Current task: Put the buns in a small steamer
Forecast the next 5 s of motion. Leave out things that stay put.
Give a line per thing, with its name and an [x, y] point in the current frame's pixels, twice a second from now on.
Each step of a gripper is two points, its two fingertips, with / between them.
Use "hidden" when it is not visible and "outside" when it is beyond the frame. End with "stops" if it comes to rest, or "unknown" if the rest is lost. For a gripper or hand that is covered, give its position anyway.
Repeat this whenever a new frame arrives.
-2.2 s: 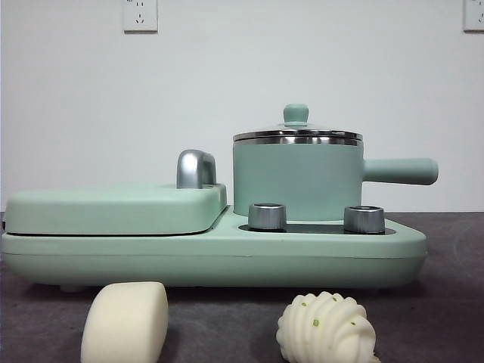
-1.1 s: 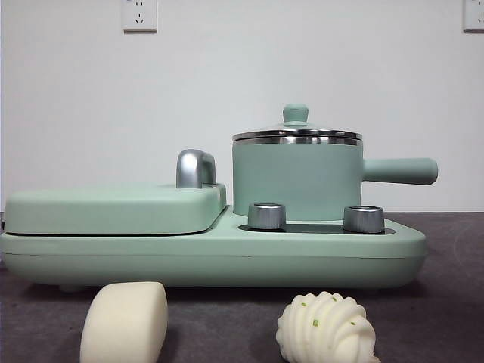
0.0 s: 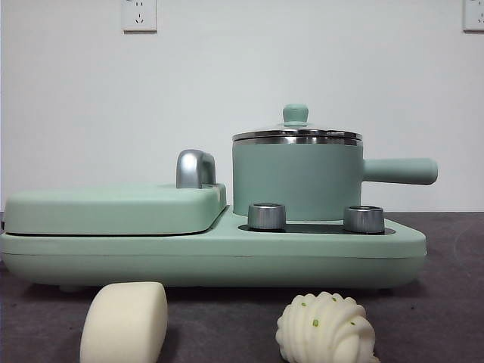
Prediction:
glass lid with green knob: [297, 127] [297, 127] [297, 127] [297, 127] [297, 127] [297, 127] [297, 127] [297, 127] [298, 127] [289, 116] [217, 38]
left gripper: outside outside [57, 0]/[49, 5] [91, 4]/[71, 9] [199, 28]/[176, 43] [280, 59]/[255, 72] [316, 82]/[288, 91] [318, 104]/[294, 111] [311, 112]/[294, 118] [301, 98]/[285, 106] [232, 11]/[214, 18]
right gripper: outside outside [453, 1]/[463, 4] [441, 3]/[468, 4] [441, 2]/[469, 5] [441, 2]/[470, 5] stops

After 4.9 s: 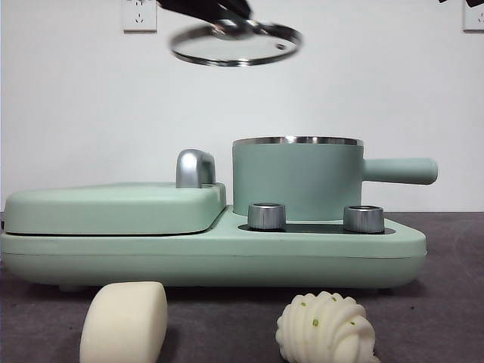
glass lid with green knob: [235, 40] [123, 25] [94, 20] [94, 20] [93, 20] [92, 21] stops
smooth white bun: [124, 327] [124, 327] [124, 327] [124, 327] [128, 323] [173, 224] [253, 69] [280, 94] [284, 150] hidden hidden
left gripper: [249, 14]/[231, 22] [141, 0]/[123, 0] [113, 0]/[95, 0] [113, 0]/[96, 0] outside outside outside outside outside outside outside
right gripper: [441, 2]/[470, 5] [379, 5]/[405, 14] [255, 68]/[286, 84] [148, 229]/[187, 223] [113, 342]/[147, 321] [170, 230]/[201, 224] [247, 61]/[280, 76] [271, 87]/[300, 98] [266, 145]/[292, 148] [256, 109]/[298, 117] [252, 12]/[297, 26]

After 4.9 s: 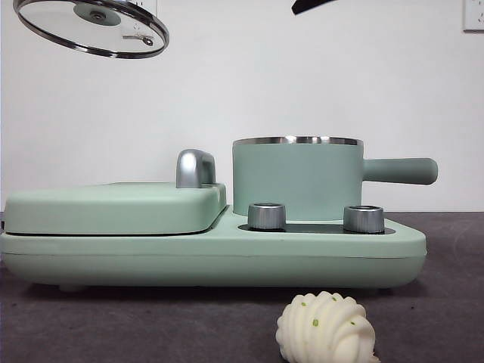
glass lid with green knob: [92, 24] [92, 24] [92, 24] [92, 24] [92, 24] [92, 24] [92, 24] [92, 24] [90, 25] [97, 31] [154, 52]
twisted bun with green flecks: [326, 331] [326, 331] [326, 331] [325, 327] [329, 187] [329, 61] [321, 105] hidden hidden hidden hidden
right gripper: [253, 0]/[294, 11] [256, 82]/[310, 97] [287, 258]/[334, 237] [299, 344]/[335, 321] [312, 193]/[355, 186] [310, 56]/[359, 67] [302, 125]/[335, 129] [293, 141]/[326, 144] [291, 105]/[335, 113] [338, 90]/[388, 100] [423, 82]/[465, 94]

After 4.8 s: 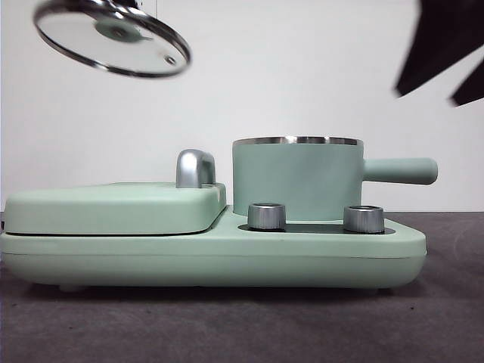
glass lid with green knob: [113, 38] [224, 75] [291, 80] [295, 102] [298, 120] [296, 123] [297, 126] stops
left gripper: [137, 6]/[119, 12] [241, 51]/[222, 57] [304, 58]/[285, 68] [309, 82]/[291, 90] [312, 101]/[294, 108] [309, 106]/[291, 113] [311, 112]/[292, 118] [312, 113]/[288, 119] [299, 107]/[270, 114] [244, 69]/[213, 84] [169, 85]/[135, 103]
right gripper: [399, 93]/[454, 103] [463, 64]/[482, 79] [464, 65]/[482, 79] [464, 65]/[482, 79] [464, 65]/[482, 79] [464, 65]/[482, 79] [464, 65]/[482, 79] [464, 65]/[482, 79] [464, 65]/[482, 79] [438, 71]/[480, 89] [383, 108]/[435, 130]

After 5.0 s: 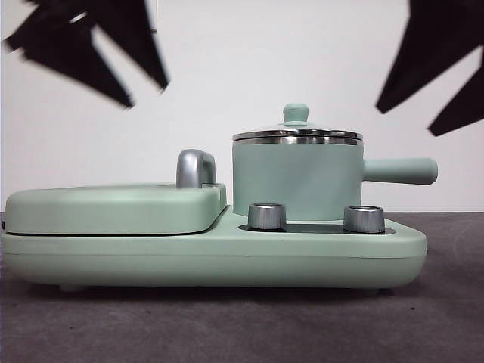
left gripper: [166, 87]/[131, 105] [114, 105]/[79, 125] [90, 118]/[84, 124] [75, 114]/[70, 120] [67, 112]/[61, 118] outside outside outside outside outside outside
right gripper: [380, 110]/[432, 132] [326, 109]/[378, 134] [348, 118]/[355, 123] [347, 117]/[354, 123] [346, 117]/[353, 123] [345, 117]/[352, 123] [345, 117]/[351, 123] [351, 90]/[358, 95] outside outside outside

